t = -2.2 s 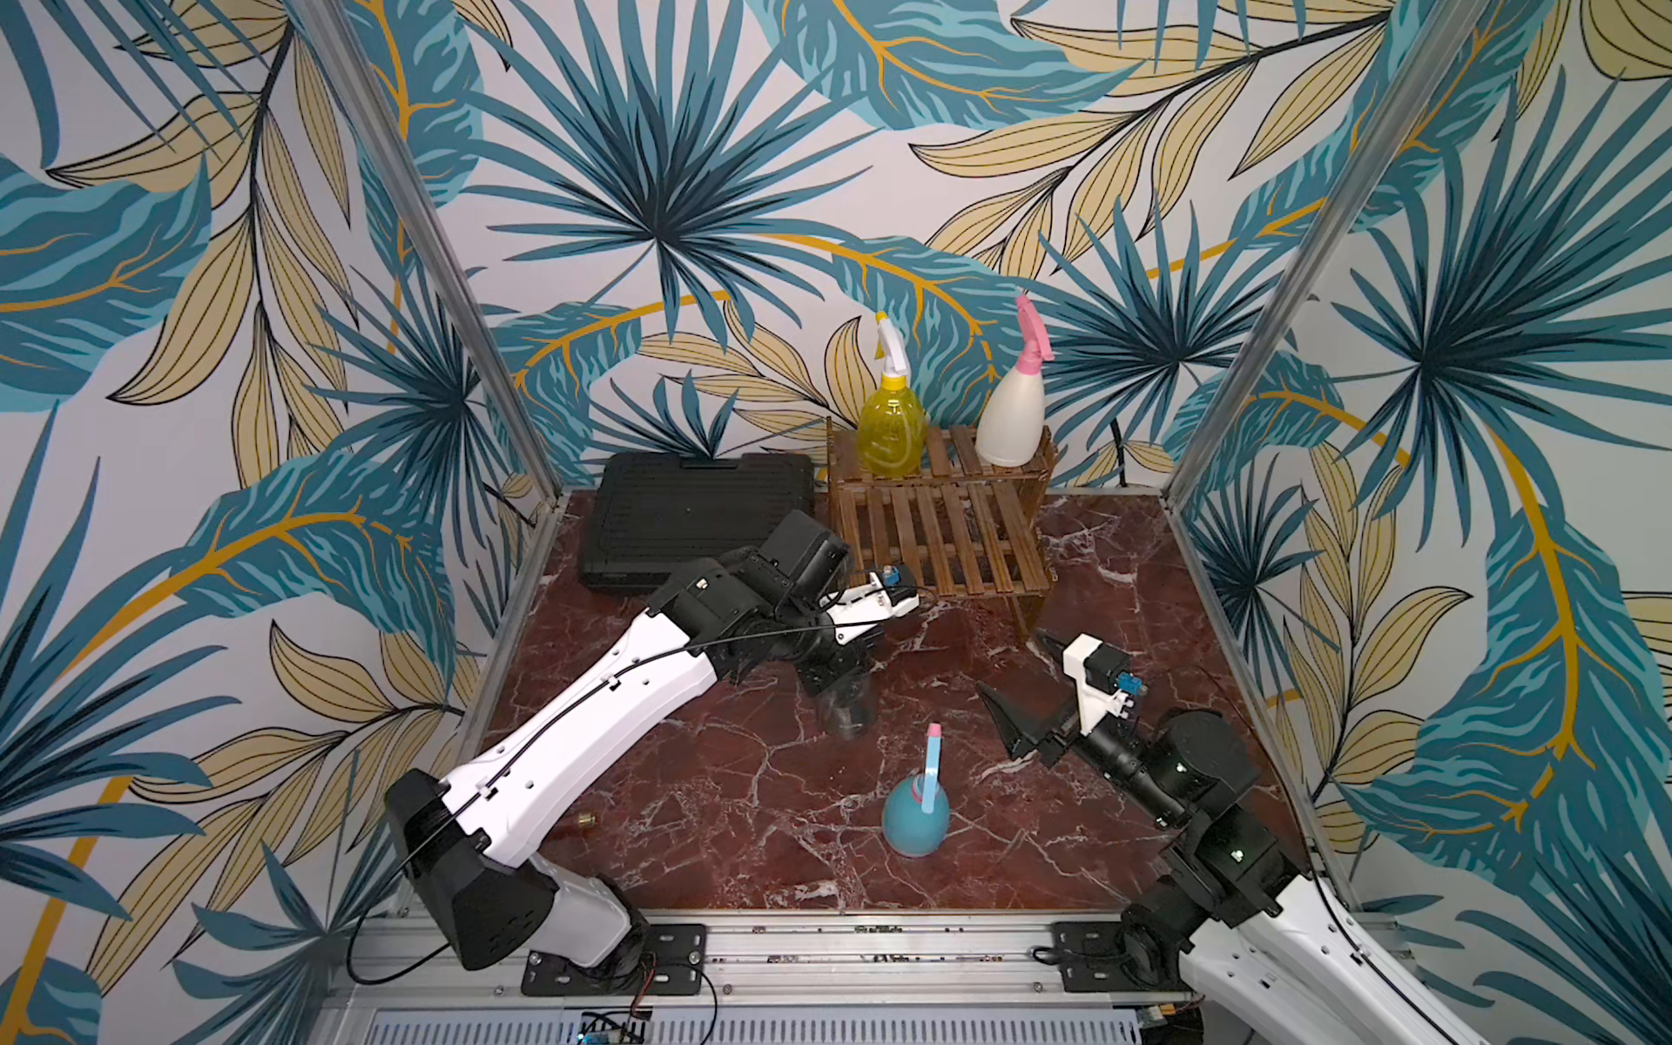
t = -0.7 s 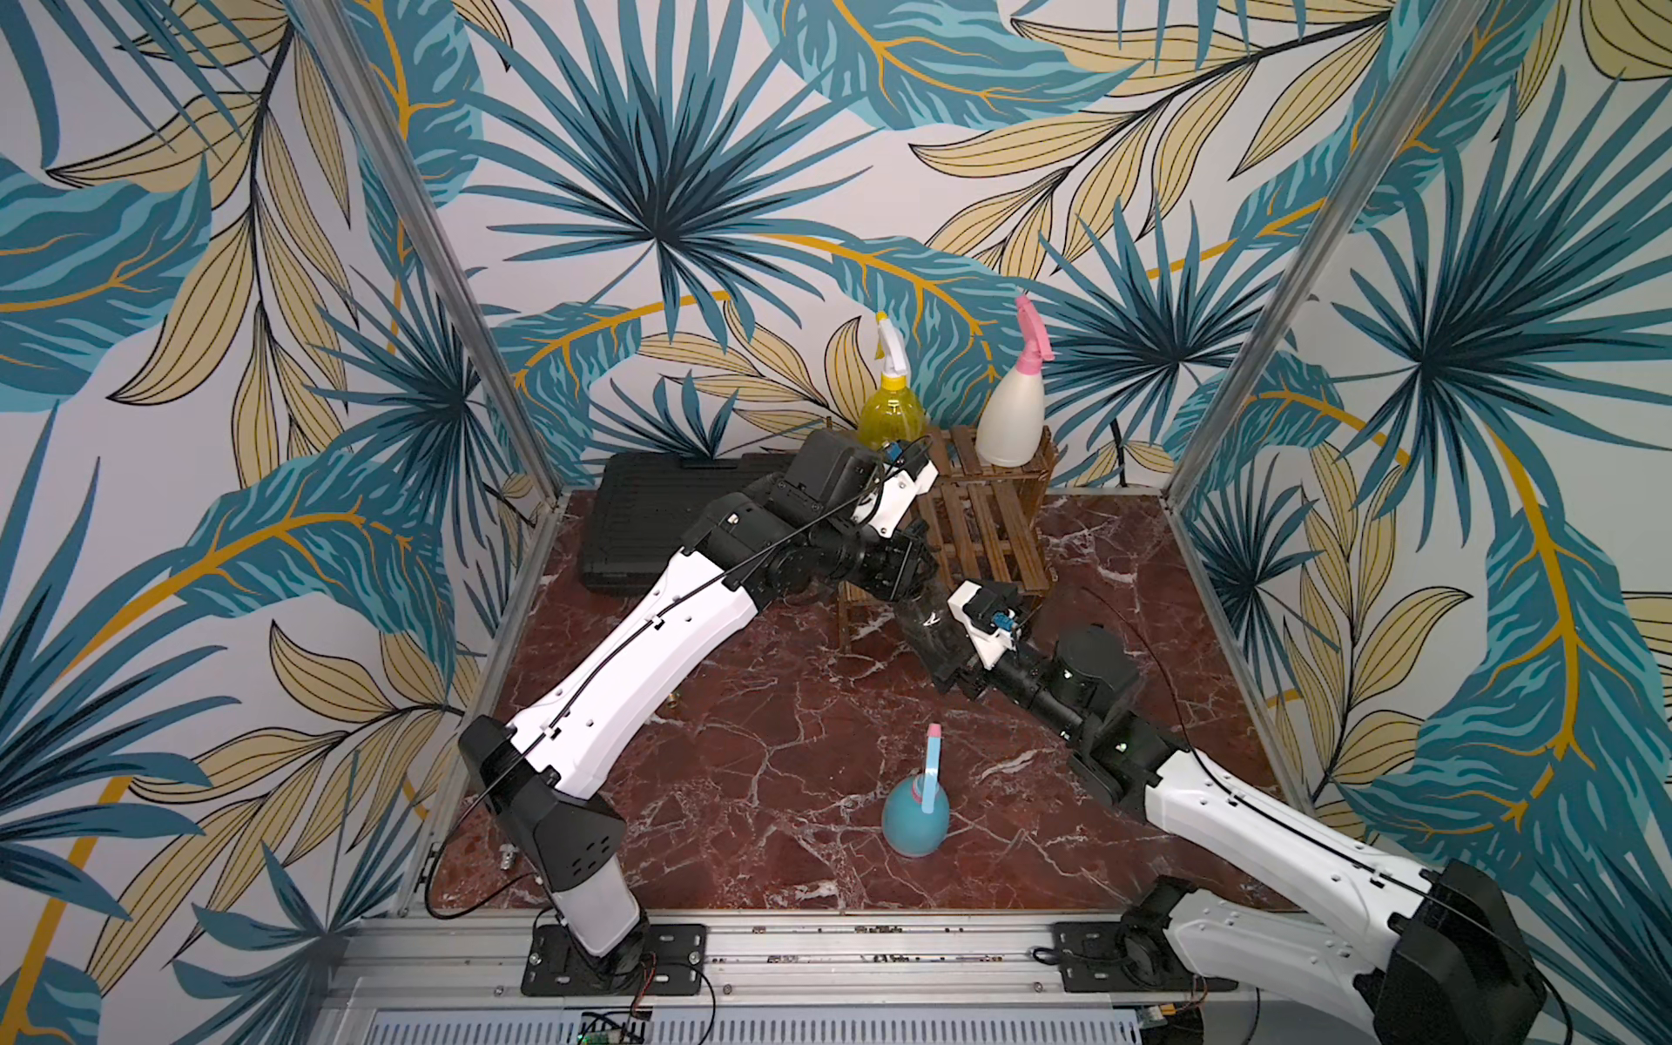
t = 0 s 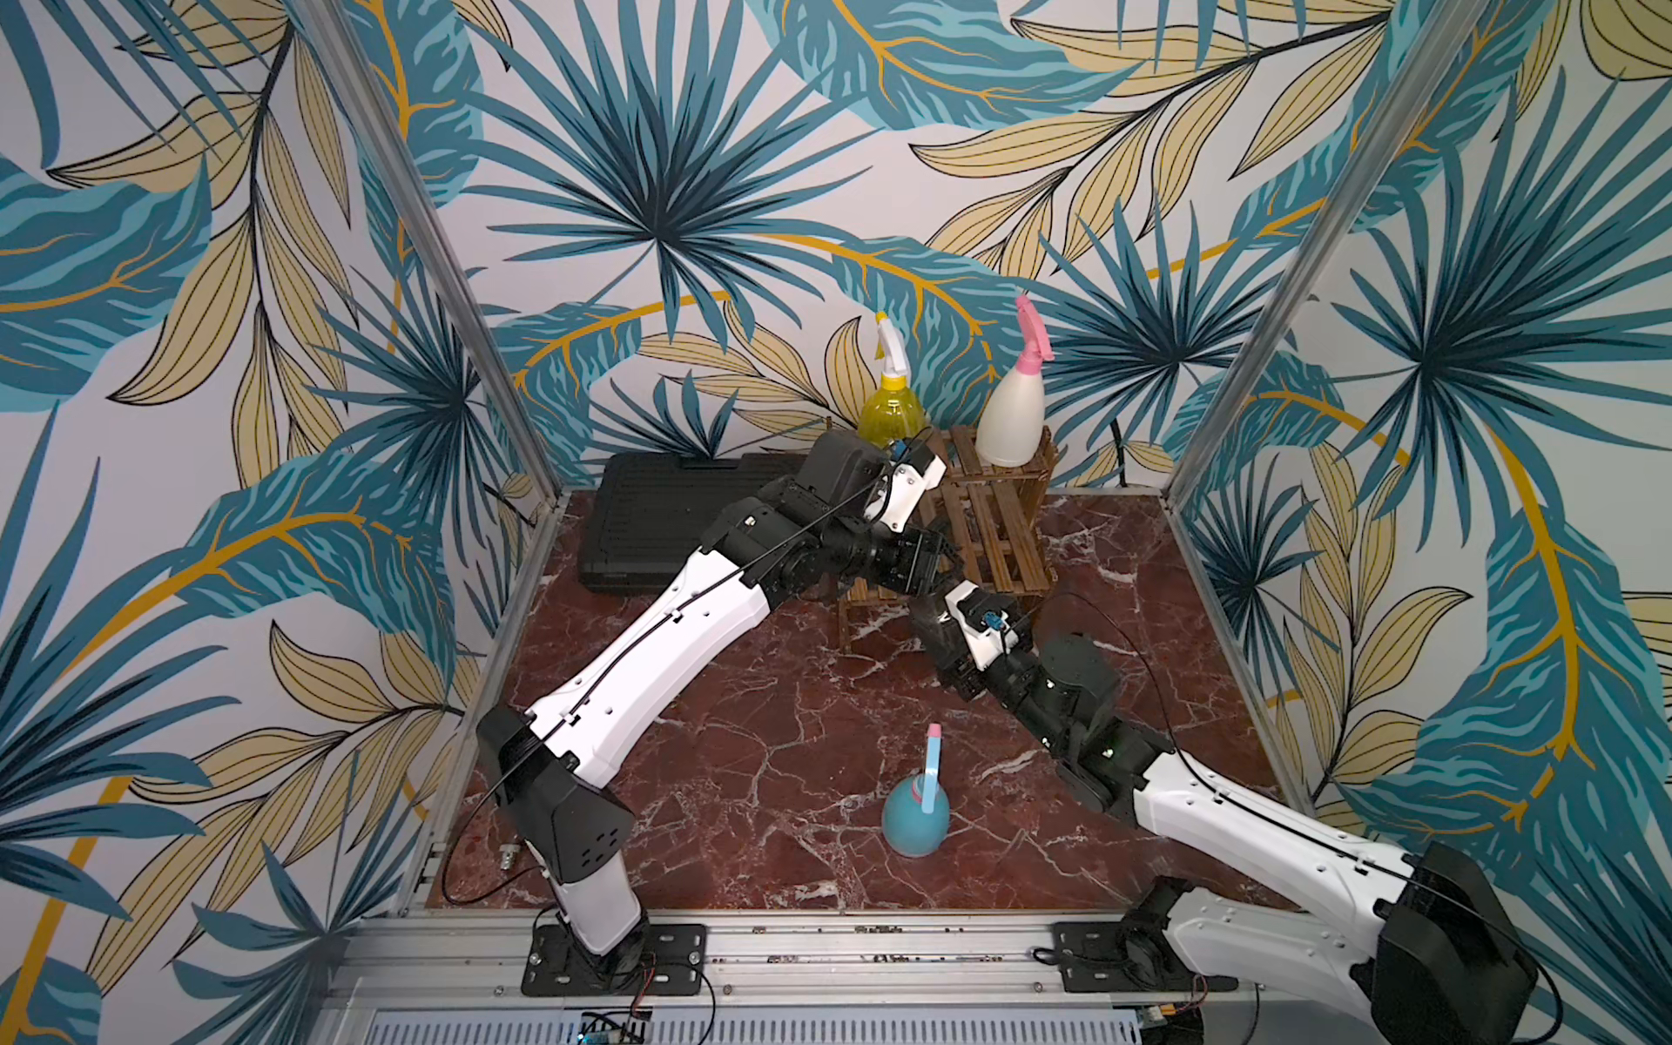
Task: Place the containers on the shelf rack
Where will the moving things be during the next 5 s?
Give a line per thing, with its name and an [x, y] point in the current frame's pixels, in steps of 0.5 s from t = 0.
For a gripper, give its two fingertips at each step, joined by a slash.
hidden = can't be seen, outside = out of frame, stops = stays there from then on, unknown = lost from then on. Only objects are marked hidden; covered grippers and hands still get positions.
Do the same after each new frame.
smoky grey spray bottle: [935, 619] [951, 627] [972, 617] [985, 608] [982, 601] [985, 598] [979, 593] [949, 569] [944, 574] stops
robot's left gripper: [928, 559]/[961, 569] [907, 546]/[965, 567] [833, 553]/[884, 603] [904, 594]/[927, 656] [963, 626]/[969, 694] [986, 629]/[990, 695] [988, 630]/[993, 687] [933, 586]/[971, 629] [910, 590]/[957, 631] stops
robot's right gripper: [917, 624]/[960, 590] [931, 639]/[975, 610] [949, 629]/[989, 603] [967, 636]/[987, 595] [969, 643]/[976, 596] [973, 640]/[979, 592] [976, 643]/[985, 588] [993, 603]/[1027, 556] [988, 523]/[1021, 506] [943, 530]/[969, 518] [946, 524]/[959, 518]

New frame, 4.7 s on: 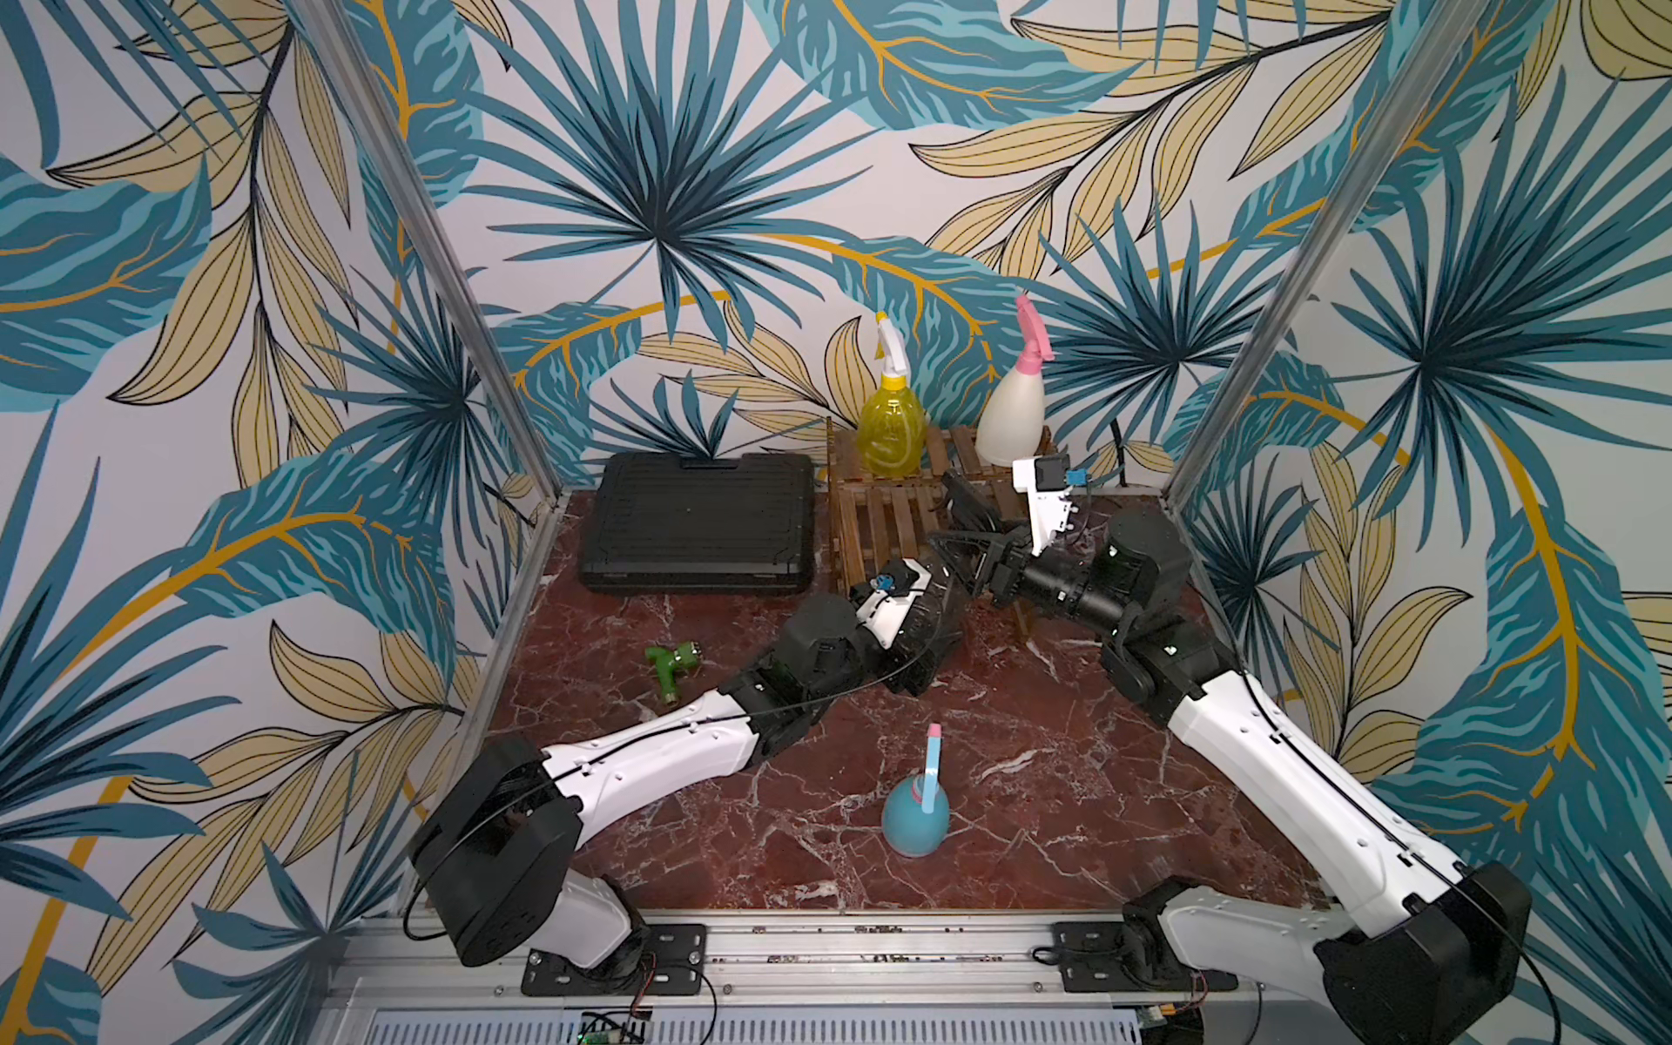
smoky grey spray bottle: [940, 585] [944, 589] [980, 584] [1005, 563] [1003, 535] [1003, 521] stops
robot's left gripper: [911, 597]/[958, 637] [912, 598]/[958, 638] [875, 577]/[927, 622] [800, 573]/[858, 608] [799, 581]/[856, 616] [803, 581]/[859, 617] [806, 583]/[861, 619] [812, 588]/[865, 624] [844, 650]/[892, 696] [839, 686]/[878, 745] [835, 692]/[872, 753]
robot's right gripper: [930, 536]/[953, 525] [948, 527]/[962, 521] [1008, 541]/[1028, 535] [1001, 526]/[1023, 520] [1006, 493]/[1028, 487] [1004, 484]/[1026, 479] [995, 486]/[1034, 477] [1003, 489]/[1070, 474] [998, 579]/[1058, 568] [896, 714]/[954, 701] [895, 777]/[940, 773]

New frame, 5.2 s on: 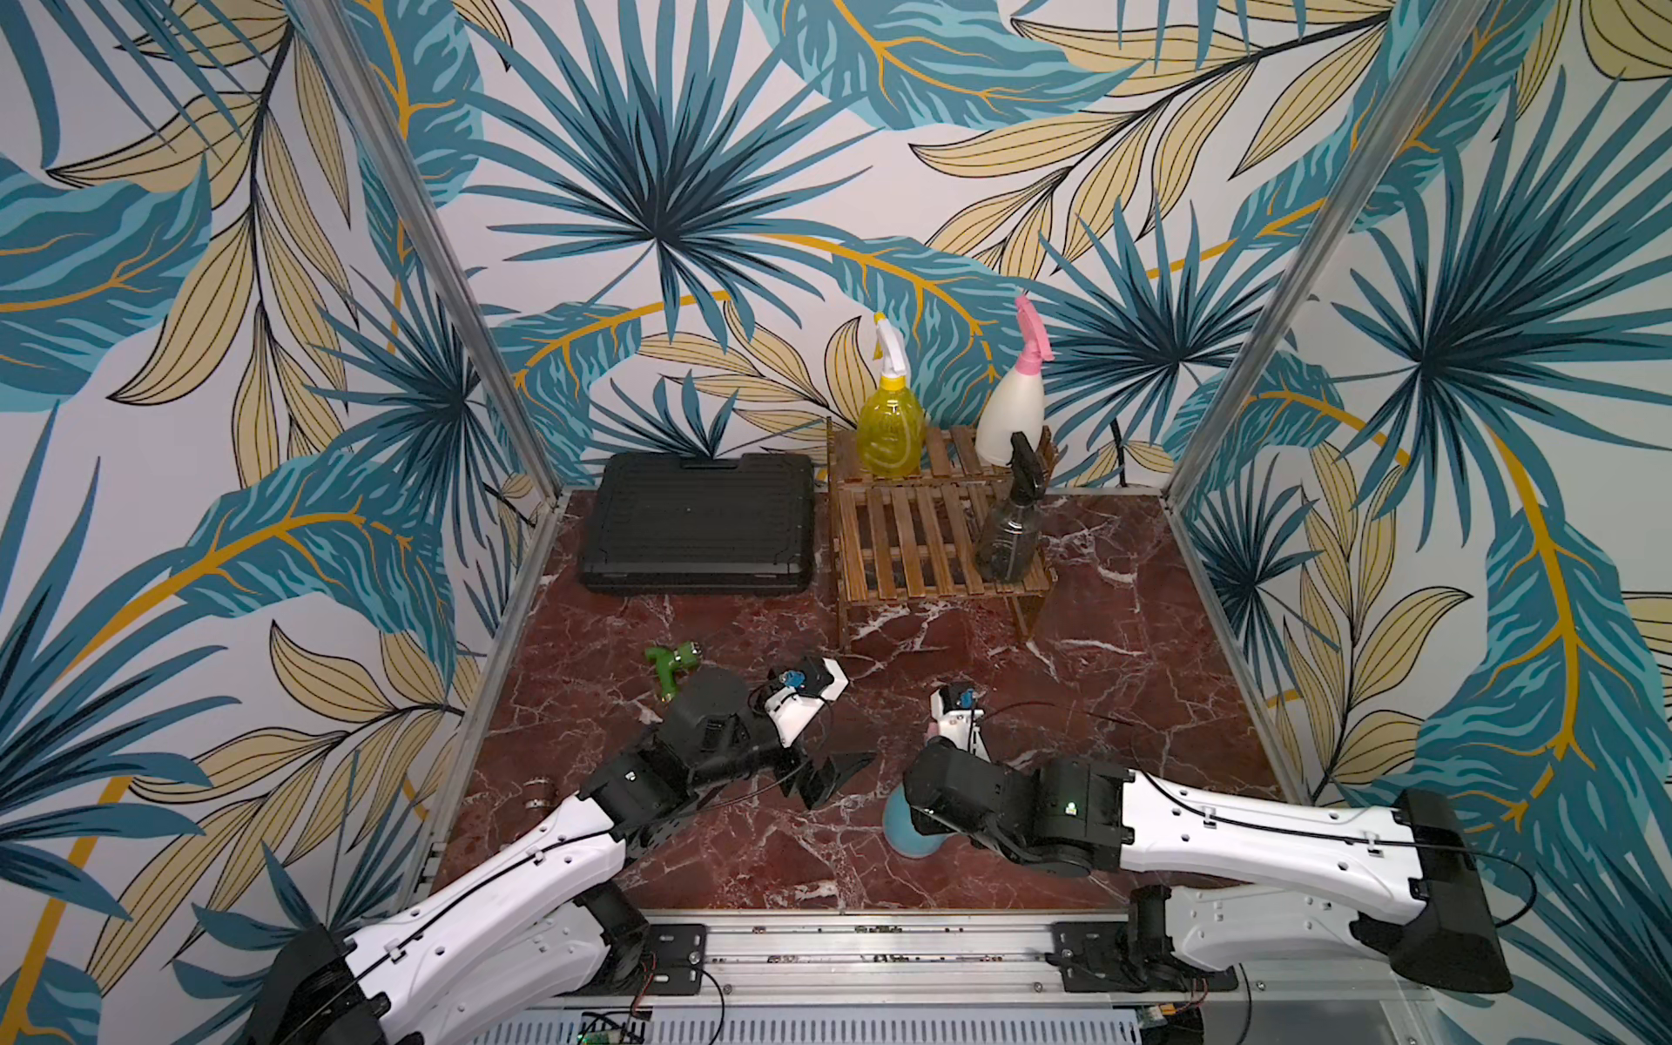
blue spray bottle with pink trigger: [917, 799] [915, 760] [910, 715] [907, 700] [907, 695] [902, 661] [914, 641] [926, 627] [932, 624] [933, 629] [939, 636]
robot's left gripper: [834, 691]/[872, 753] [846, 703]/[879, 770] [870, 705]/[900, 769] [883, 699]/[911, 764] [895, 706]/[917, 756] [893, 681]/[922, 717] [909, 647]/[943, 675] [918, 646]/[953, 671] [921, 649]/[956, 675] [922, 652]/[958, 679] [921, 653]/[965, 696]
robot's right gripper: [907, 777]/[938, 775] [917, 753]/[939, 749] [916, 681]/[933, 676] [918, 671]/[931, 665] [913, 670]/[942, 658] [959, 645]/[1002, 623] [996, 592]/[1040, 584] [958, 573]/[987, 565] [944, 564]/[962, 559] [938, 564]/[946, 562] [956, 566]/[963, 564]

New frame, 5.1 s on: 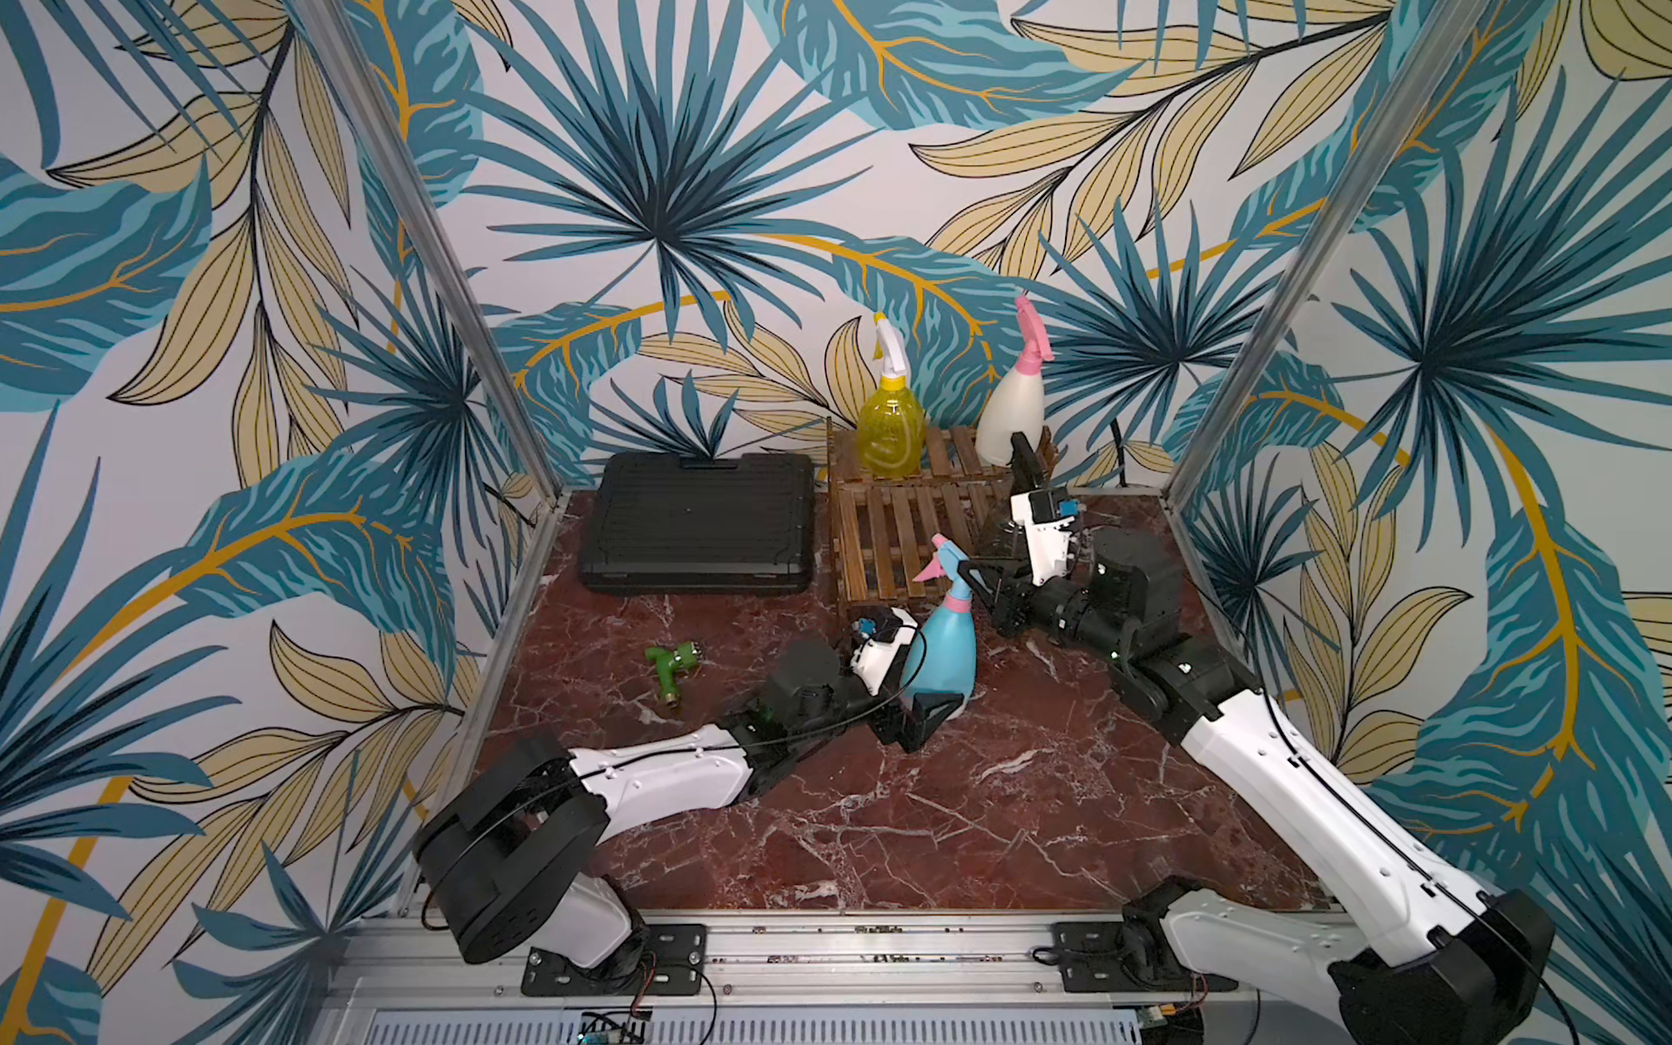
blue spray bottle with pink trigger: [940, 637] [959, 593] [932, 553] [916, 537] stops
robot's left gripper: [918, 655]/[961, 699] [823, 609]/[875, 651] [793, 615]/[848, 653] [792, 625]/[846, 663] [792, 624]/[846, 662] [792, 623]/[846, 661] [790, 621]/[845, 659] [763, 622]/[821, 657] [624, 638]/[692, 636] [635, 632]/[698, 634] [632, 624]/[696, 626]
robot's right gripper: [962, 566]/[969, 564] [984, 539]/[993, 536] [945, 503]/[955, 501] [926, 489]/[935, 487] [919, 480]/[928, 478] [907, 488]/[934, 482] [898, 498]/[964, 480] [943, 603]/[1007, 588] [1070, 618]/[1129, 637] [1103, 603]/[1167, 623] [1094, 625]/[1157, 633]

